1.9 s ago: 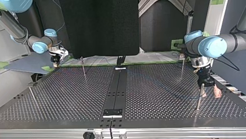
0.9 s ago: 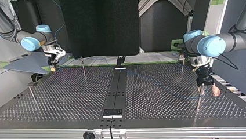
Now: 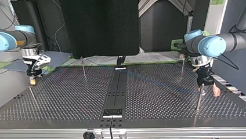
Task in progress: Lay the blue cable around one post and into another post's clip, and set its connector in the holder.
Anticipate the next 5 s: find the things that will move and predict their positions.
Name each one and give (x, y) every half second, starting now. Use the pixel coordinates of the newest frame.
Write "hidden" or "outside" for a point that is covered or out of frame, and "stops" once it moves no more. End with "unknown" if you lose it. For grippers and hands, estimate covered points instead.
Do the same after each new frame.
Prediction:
robot's right gripper: (36, 80) (30, 78) (29, 78) (30, 80) (32, 79) (31, 81) stops

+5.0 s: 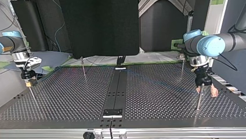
robot's left gripper: (206, 90) (206, 90) (206, 90) (206, 90) (206, 90) (206, 90) (206, 87) (204, 80) (202, 76) (210, 71) (216, 70)

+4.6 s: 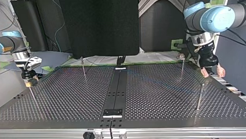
robot's left gripper: (212, 71) (218, 69) (223, 69) (214, 71) (210, 73) (209, 74) (208, 75) (208, 75) (207, 75) (202, 73) (179, 65)

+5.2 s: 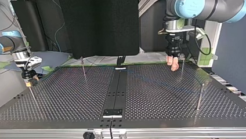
robot's left gripper: (172, 62) (161, 50) (155, 35) (153, 27) (145, 23) (133, 19) (123, 17) (121, 18) stops

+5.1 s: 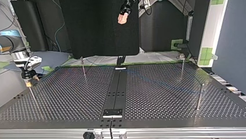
robot's left gripper: (123, 19) (124, 18) (125, 18) (125, 18) (125, 19) (125, 19) (125, 19) (126, 19) (126, 20) (132, 25) (135, 28)
robot's right gripper: (32, 82) (32, 82) (31, 82) (30, 81) (28, 81) (26, 81) (23, 80) (16, 79) (26, 78) (43, 71) (59, 66)

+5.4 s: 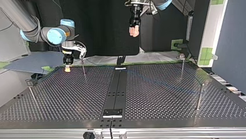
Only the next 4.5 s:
robot's left gripper: (134, 31) (135, 31) (136, 32) (142, 33) (145, 34) (151, 33) (150, 39) (141, 38) (143, 35) (144, 34)
robot's right gripper: (69, 67) (80, 66) (90, 59) (101, 50) (113, 42) (111, 40) (104, 42) (108, 43) stops

